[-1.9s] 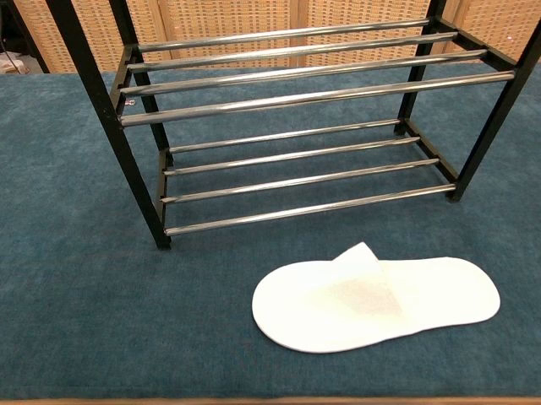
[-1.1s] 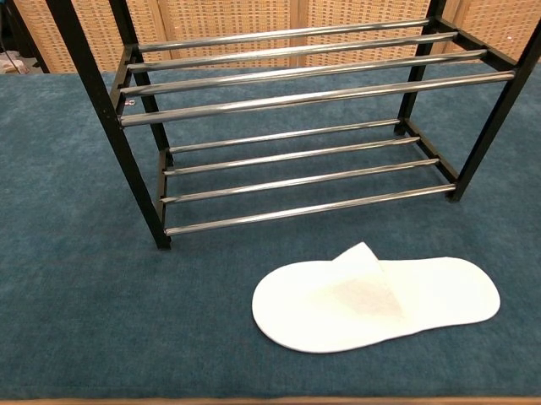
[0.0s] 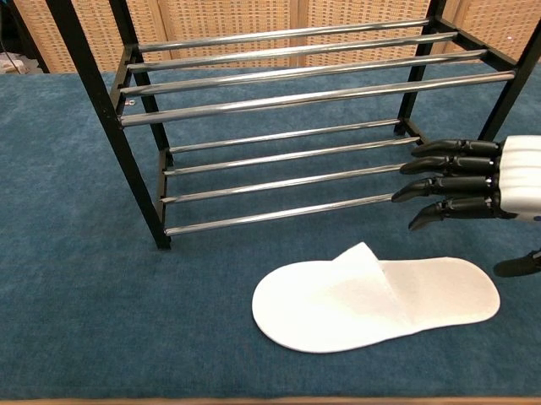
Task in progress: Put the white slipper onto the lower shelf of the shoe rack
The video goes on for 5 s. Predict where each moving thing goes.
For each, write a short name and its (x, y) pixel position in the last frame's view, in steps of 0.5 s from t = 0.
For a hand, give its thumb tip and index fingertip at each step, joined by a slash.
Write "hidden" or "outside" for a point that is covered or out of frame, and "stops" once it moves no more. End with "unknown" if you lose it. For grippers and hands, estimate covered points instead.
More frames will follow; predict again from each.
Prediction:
white slipper: (373, 300) (373, 300) (373, 300) (373, 300) (373, 300) (375, 301) (378, 297) (388, 292) (406, 281) (421, 266) (425, 254)
five-fingered robot hand: (495, 270)/(410, 228) (471, 260)/(385, 220) (447, 271)/(359, 241) (424, 281)/(339, 264) (405, 280)/(339, 271) (386, 286)/(358, 287) (379, 279)/(370, 283) (386, 259)/(380, 262) (402, 236)/(396, 237) (417, 217)/(410, 217) (420, 205)/(412, 204)

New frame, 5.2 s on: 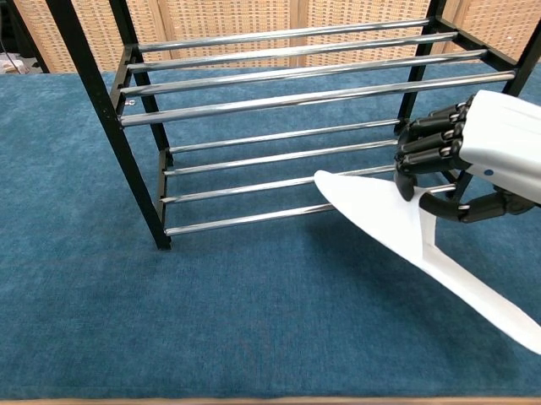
white slipper: (424, 250) (408, 236) (401, 235) (391, 224) (380, 216) (367, 207) (353, 198) (349, 186) (349, 183) (339, 177) (334, 177)
five-fingered robot hand: (418, 200)/(409, 198) (402, 190)/(393, 188) (391, 191)/(383, 190) (380, 183)/(373, 183) (372, 178)/(367, 179) (362, 172)/(357, 172) (350, 165)/(346, 165) (347, 154)/(343, 155) (346, 151)/(341, 151) (337, 145)/(333, 145) (336, 162)/(310, 135)

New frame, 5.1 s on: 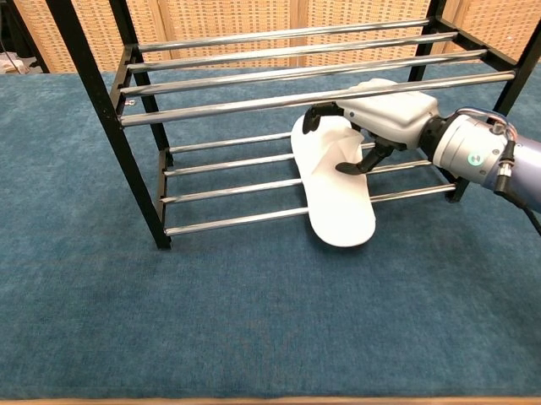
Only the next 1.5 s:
five-fingered robot hand: (336, 167)/(305, 132) (349, 182)/(318, 148) (385, 200)/(351, 165) (458, 224)/(419, 193)

